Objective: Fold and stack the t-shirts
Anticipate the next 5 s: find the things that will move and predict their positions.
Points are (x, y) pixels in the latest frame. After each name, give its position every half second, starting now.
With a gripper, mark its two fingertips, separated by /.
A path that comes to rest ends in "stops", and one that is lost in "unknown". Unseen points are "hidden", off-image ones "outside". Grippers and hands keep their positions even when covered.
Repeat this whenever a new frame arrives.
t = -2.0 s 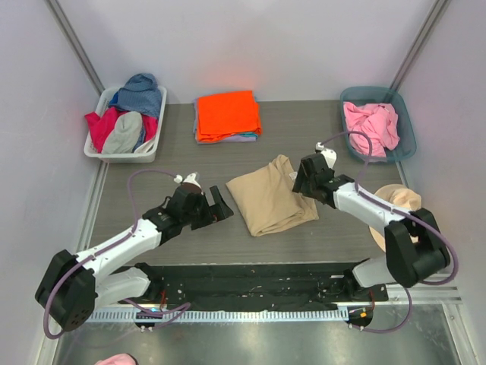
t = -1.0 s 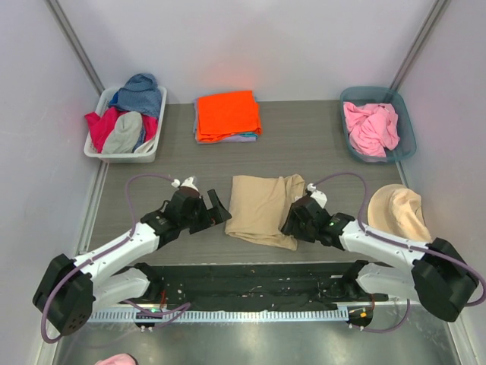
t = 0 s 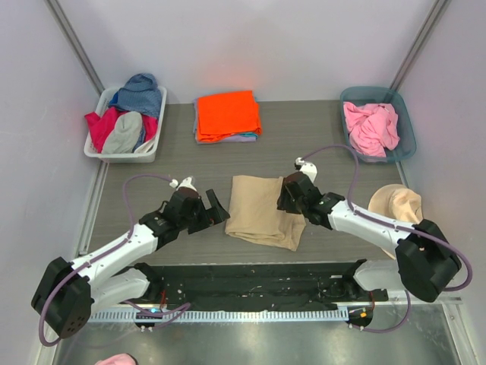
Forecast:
tan t-shirt: (266, 211) (266, 211) (273, 211) (284, 216) (289, 220) (289, 220) (289, 220) (289, 220) (289, 220) (291, 222) (294, 213)
robot's left gripper: (207, 224)/(228, 215) (207, 224)/(228, 215) (205, 226)/(227, 217) (206, 227)/(227, 218) (208, 229)/(230, 221) (223, 211)/(245, 205) (218, 221)/(240, 215) (236, 211)/(256, 206) (261, 213)/(279, 211) (274, 216)/(288, 217) (278, 226)/(279, 226)
robot's right gripper: (279, 201)/(290, 203) (278, 208)/(282, 209) (283, 199)/(284, 199) (307, 221)/(307, 221) (312, 228)/(327, 235) (303, 210)/(316, 216) (299, 231)/(311, 238) (298, 230)/(309, 236) stops

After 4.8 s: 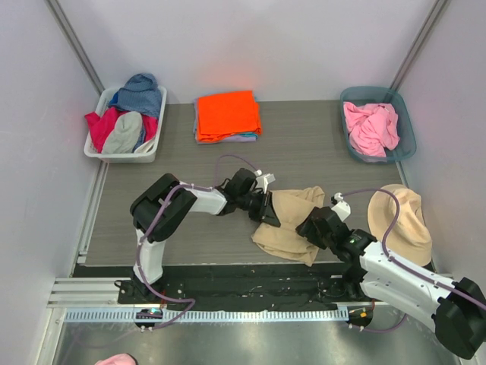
tan t-shirt: (292, 224) (298, 195) (296, 166) (279, 145) (279, 137) (262, 111) (241, 98) (234, 102) (227, 105) (222, 107) (220, 107)
robot's left gripper: (278, 226)/(279, 226) (288, 209)/(290, 210) (279, 164)/(281, 165) (264, 145)/(266, 146) (271, 131)/(273, 132) (253, 104)/(256, 105) (225, 99)/(227, 98) (220, 109)/(223, 109) (206, 102)/(209, 102) (198, 109)/(218, 107) (188, 113)/(210, 111)
robot's right gripper: (298, 229)/(310, 236) (299, 214)/(322, 226) (304, 219)/(327, 230) (299, 223)/(323, 234) (299, 227)/(322, 238) (297, 227)/(320, 238) (291, 220)/(313, 230) (289, 218)/(311, 229) (288, 218)/(310, 228) (286, 216)/(308, 227) (283, 214)/(306, 221)

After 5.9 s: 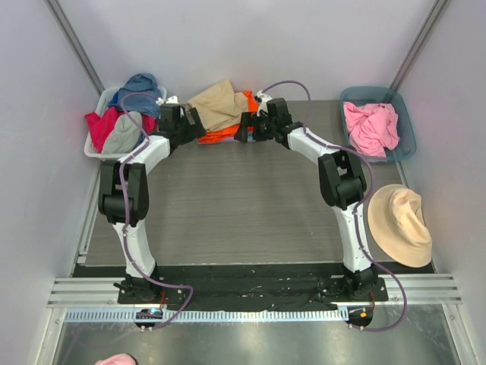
robot's left gripper: (184, 139)/(205, 131) (185, 138)/(206, 128) (187, 139)/(206, 130) (187, 141)/(207, 132) (187, 142)/(206, 133) (186, 143)/(205, 134) (186, 140)/(206, 131) (197, 135)/(209, 129) (205, 135)/(205, 135) (204, 139)/(204, 139) (204, 140)/(204, 139)
robot's right gripper: (234, 138)/(252, 136) (221, 112)/(236, 110) (221, 116)/(236, 116) (231, 111)/(234, 112) (236, 119)/(236, 120) (242, 122)/(242, 122) (240, 122)/(252, 124) (255, 136)/(268, 138) (259, 146)/(272, 148) (249, 124)/(262, 125) (238, 127)/(247, 129)

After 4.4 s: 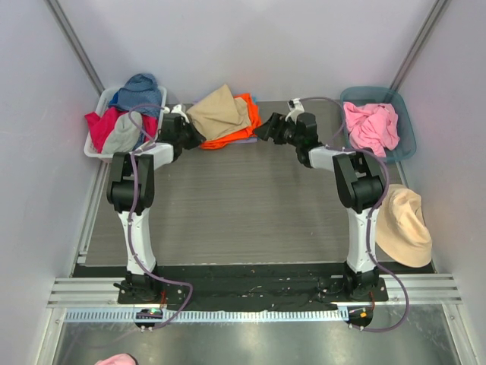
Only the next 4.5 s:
robot's left gripper: (204, 139)/(204, 139) (204, 140)/(204, 139) (204, 140)/(204, 139) (204, 140)/(205, 140) (204, 141)/(204, 141) (204, 142)/(204, 142) (204, 142)/(205, 142) (196, 147)/(212, 140) (181, 146)/(201, 138) (167, 193)/(190, 186)
robot's right gripper: (254, 131)/(267, 133) (240, 126)/(250, 127) (236, 122)/(245, 124) (238, 126)/(246, 128) (242, 129)/(243, 129) (246, 134)/(246, 134) (245, 136)/(252, 138) (250, 130)/(260, 131) (278, 139)/(297, 143) (293, 192)/(316, 195)

